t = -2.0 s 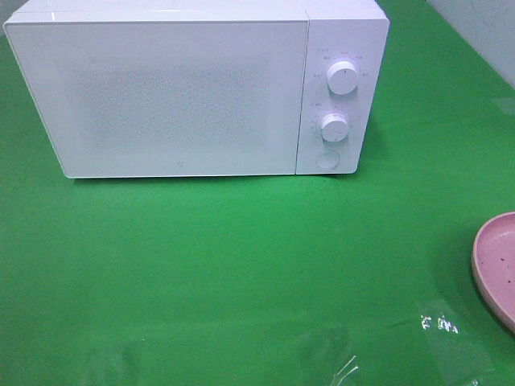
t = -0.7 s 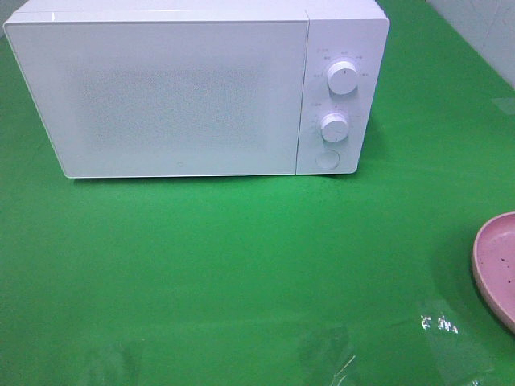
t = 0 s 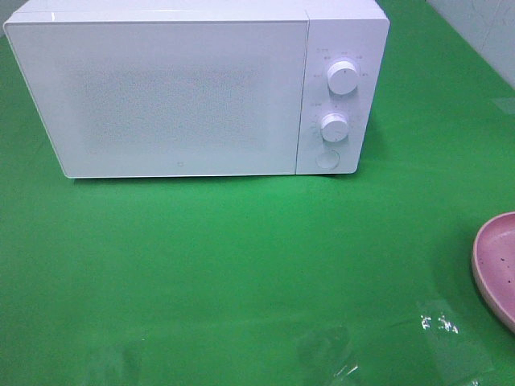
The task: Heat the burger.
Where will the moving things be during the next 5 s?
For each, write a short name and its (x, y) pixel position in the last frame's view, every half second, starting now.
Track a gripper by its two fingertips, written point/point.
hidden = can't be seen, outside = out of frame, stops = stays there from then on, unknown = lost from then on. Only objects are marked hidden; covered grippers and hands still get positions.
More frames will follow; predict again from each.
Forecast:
black robot gripper: outside (507, 96)/(513, 98) (471, 106)/(480, 106) (385, 129)/(394, 130) (354, 149)/(363, 151) (335, 161)/(344, 162) (336, 158)/(343, 161) (347, 161)/(351, 167) (345, 182)/(346, 189) (346, 177)/(347, 184) (335, 170)/(336, 177)

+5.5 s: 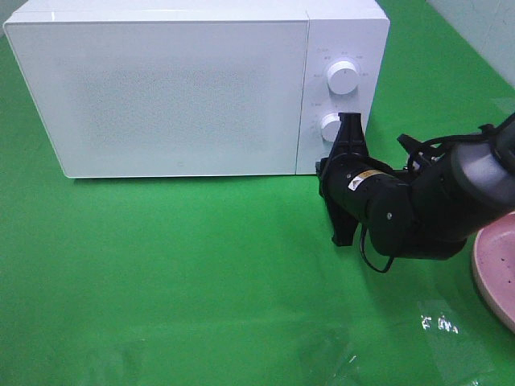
white microwave door: (163, 100) (163, 100) (163, 100) (163, 101) (157, 116) (123, 159) (83, 185) (69, 193) stops
black robot gripper: (323, 163)/(324, 170) (323, 159)/(323, 166) (327, 156)/(327, 162) (326, 156)/(327, 162) (324, 155)/(325, 162) (323, 154)/(324, 160) (319, 148)/(320, 155) (326, 161)/(327, 168) (327, 176)/(328, 182) (318, 197)/(322, 201) (322, 257)/(330, 257)

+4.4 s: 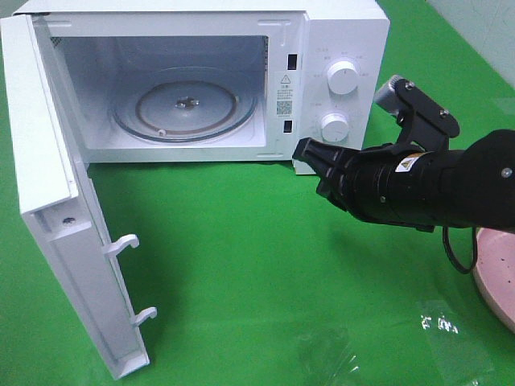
black robot gripper: (321, 184)/(323, 190) (306, 246)/(314, 247) (386, 298)/(394, 295) (450, 291)/(464, 284) (481, 284)/(506, 275) (465, 288)/(507, 275) (455, 293)/(509, 282) (453, 293)/(510, 285) (460, 297)/(507, 290) (470, 293)/(496, 287) (482, 290)/(492, 283)

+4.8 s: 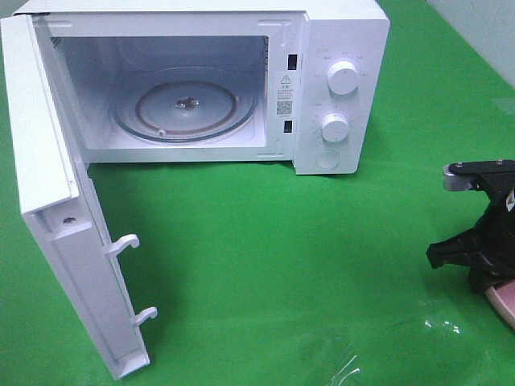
pink plate: (513, 272) hidden hidden hidden hidden (513, 261) (513, 253) (497, 236) (470, 213) (420, 199) (365, 201)
burger: hidden hidden hidden hidden hidden hidden (513, 224) (505, 210) (480, 183) (417, 163) (349, 160)
black robot gripper: (476, 290)/(488, 284) (489, 289)/(497, 283) (502, 287)/(506, 281) (513, 285)/(513, 280) (513, 292)/(513, 285) (513, 299)/(513, 289) (505, 298)/(507, 287) (484, 287)/(488, 276) (463, 269)/(465, 258) (428, 259)/(430, 247) (388, 264)/(389, 251)

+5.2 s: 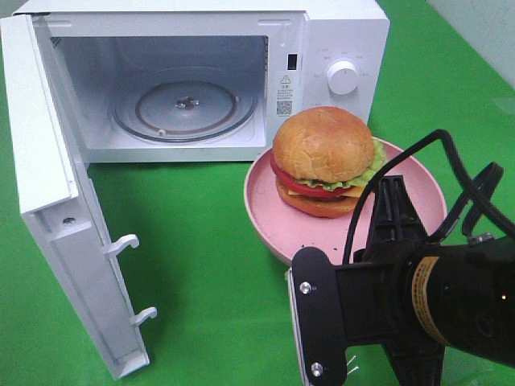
pink plate: (345, 204) (317, 207) (289, 210) (273, 205) (264, 203) (253, 198) (240, 186) (219, 166) (198, 147) (189, 135) (185, 125)
burger: (325, 162) (291, 167) (257, 174) (242, 169) (236, 167) (226, 164) (213, 155) (192, 136) (174, 119) (168, 106) (167, 96)
black robot gripper: (373, 268)/(373, 255) (354, 270)/(355, 257) (335, 271)/(338, 259) (330, 253)/(334, 241) (331, 240)/(335, 228) (319, 232)/(324, 219) (301, 218)/(305, 207) (271, 194)/(276, 183) (242, 173)/(245, 163) (222, 159)/(225, 150) (211, 148)/(213, 139)

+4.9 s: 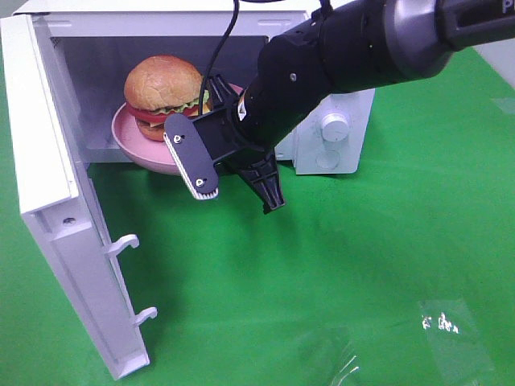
pink plate: (185, 127) (186, 117) (183, 109) (177, 103) (185, 105) stops
burger: (167, 98) (169, 85) (166, 78) (160, 74) (170, 77) stops
black robot gripper: (212, 150)/(214, 142) (206, 140)/(208, 131) (199, 132)/(201, 123) (190, 126)/(192, 117) (196, 129)/(198, 120) (196, 128)/(198, 119) (193, 126)/(195, 117) (194, 134)/(194, 108) (198, 150)/(197, 95) (207, 161)/(204, 94) (216, 159)/(213, 86)

